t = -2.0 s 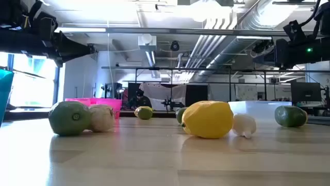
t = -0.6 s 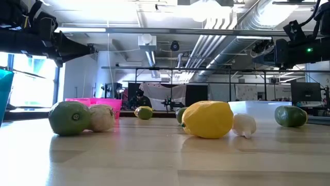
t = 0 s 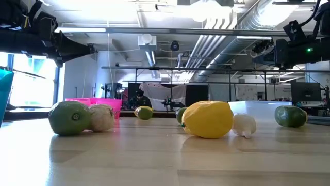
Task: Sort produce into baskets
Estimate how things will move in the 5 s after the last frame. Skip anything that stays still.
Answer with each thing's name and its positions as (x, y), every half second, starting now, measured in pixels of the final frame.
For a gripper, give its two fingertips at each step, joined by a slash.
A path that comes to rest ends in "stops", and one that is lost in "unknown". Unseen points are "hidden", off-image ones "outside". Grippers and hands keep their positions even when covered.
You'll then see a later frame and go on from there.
robot's right gripper: (253, 61)/(253, 61) (253, 61)/(253, 61) (253, 58)/(253, 58) (251, 64)/(251, 64) (250, 67)/(253, 69) (271, 84)/(273, 87) (240, 83)/(240, 88) (200, 98)/(204, 99) (197, 96)/(201, 97) (208, 103)/(208, 103) (202, 109)/(207, 108)

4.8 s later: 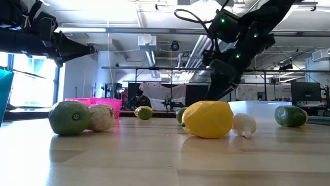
robot's left gripper: (90, 51)/(90, 50) (90, 51)/(90, 50) (90, 51)/(90, 50) (90, 51)/(90, 50) (90, 51)/(90, 50) (90, 51)/(90, 50) (90, 44)/(90, 42) (95, 46)/(95, 46) (113, 59)/(113, 59) (138, 70)/(138, 70) (149, 89)/(150, 89)
robot's right gripper: (205, 103)/(209, 104) (202, 118)/(206, 114) (203, 113)/(204, 112) (238, 88)/(241, 88) (247, 106)/(250, 106) (247, 112)/(253, 111) (246, 97)/(250, 96) (223, 88)/(223, 88) (203, 70)/(203, 70) stops

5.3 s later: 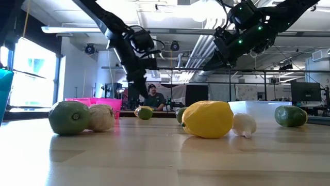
small green lime: (145, 113) (145, 113) (145, 110) (138, 96) (106, 86) (97, 97) hidden hidden hidden hidden hidden
robot's left gripper: (148, 98)/(147, 99) (146, 108)/(145, 112) (145, 114)/(144, 117) (144, 87)/(144, 88) (102, 89)/(104, 90) (97, 97)/(101, 98) (104, 93)/(107, 93) (118, 67)/(119, 65) (85, 85)/(89, 83) (78, 109)/(85, 111) (79, 115)/(83, 117)

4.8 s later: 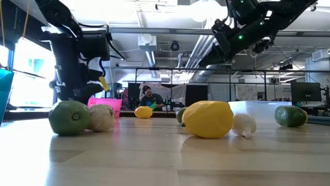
white garlic bulb: hidden (90, 110) (122, 79) (158, 46) (180, 27) (188, 21) (202, 36) (235, 72) hidden hidden hidden
robot's left gripper: (77, 114)/(84, 117) (80, 116)/(80, 116) (113, 84)/(113, 84) (156, 55)/(156, 55) (180, 35)/(180, 35) (185, 31)/(185, 31) (183, 46)/(183, 44) (182, 50)/(182, 48) (182, 51)/(182, 49) (182, 51)/(182, 49) (180, 56)/(181, 55)
robot's right gripper: (199, 65)/(199, 65) (199, 65)/(199, 65) (195, 59)/(196, 60) (186, 25)/(187, 34) (181, 13)/(181, 25) (182, 11)/(181, 20) (191, 14)/(191, 18) (233, 76)/(237, 77) (251, 107)/(257, 106) (251, 109)/(260, 108) (256, 105)/(261, 104)

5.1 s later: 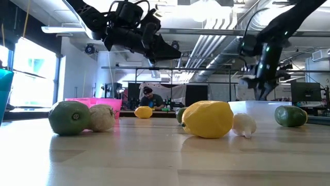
white garlic bulb: hidden hidden hidden hidden hidden hidden hidden (321, 103) (294, 96) (259, 87) (266, 95)
robot's left gripper: (180, 56)/(181, 54) (182, 54)/(182, 53) (190, 62)/(190, 62) (190, 65)/(190, 65) (189, 70)/(189, 70) (189, 73)/(189, 73) stops
robot's right gripper: (258, 99)/(261, 98) (241, 78)/(241, 78) (227, 73)/(227, 73) (238, 66)/(238, 67) (300, 72)/(301, 82) outside outside outside (273, 84)/(275, 85) (259, 85)/(263, 84) (265, 95)/(270, 93)

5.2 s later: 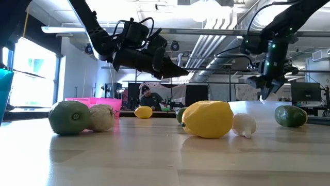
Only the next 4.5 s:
robot's left gripper: (188, 74)/(188, 74) (188, 74)/(188, 74) (185, 73)/(185, 73) (152, 71)/(152, 71) (119, 89)/(118, 89) (126, 87)/(126, 87) (115, 91)/(115, 91) (106, 93)/(102, 93) (106, 109)/(102, 111) (106, 113)/(103, 113)
robot's right gripper: (266, 98)/(270, 96) (266, 104)/(273, 101) (260, 93)/(269, 90) (223, 77)/(223, 77) (216, 73)/(216, 73) (213, 68)/(214, 69) (211, 64)/(211, 64) (208, 74)/(208, 74) stops

